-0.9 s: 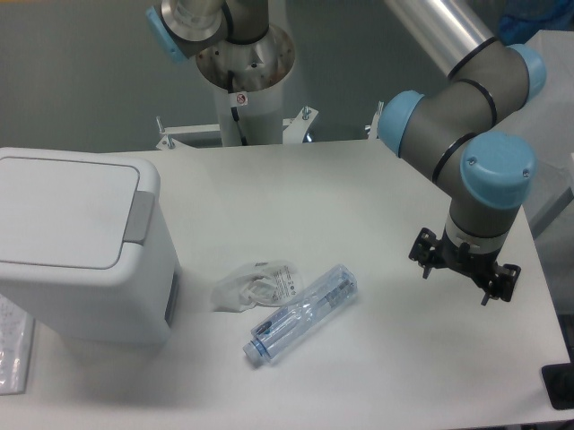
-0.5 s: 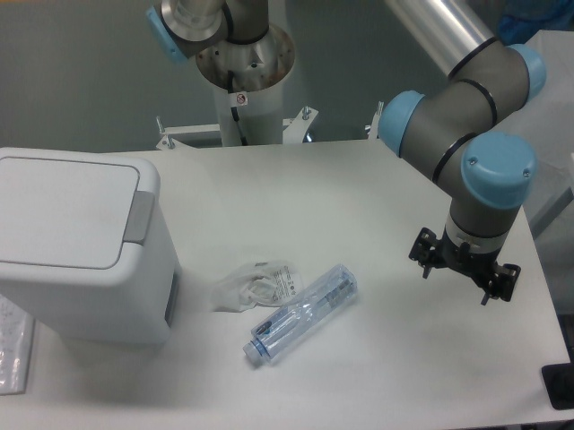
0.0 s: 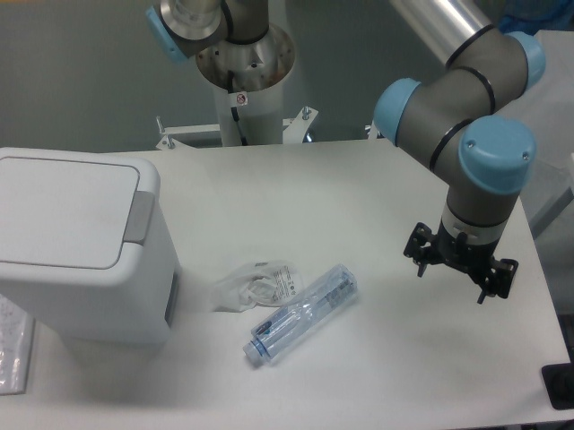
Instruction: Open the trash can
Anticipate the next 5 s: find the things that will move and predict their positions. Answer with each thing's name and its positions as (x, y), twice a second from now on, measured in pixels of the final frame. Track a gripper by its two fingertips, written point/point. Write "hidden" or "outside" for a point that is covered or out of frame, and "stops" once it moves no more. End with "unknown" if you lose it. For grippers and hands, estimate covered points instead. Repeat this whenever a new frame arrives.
gripper: (467, 297)/(411, 272) (452, 298)/(393, 278) (424, 291)/(362, 275) (349, 273)/(283, 256) (248, 240)/(180, 211) (201, 251)/(135, 220) (199, 253)/(135, 224) (197, 254)/(133, 226) (185, 256)/(123, 227) stops

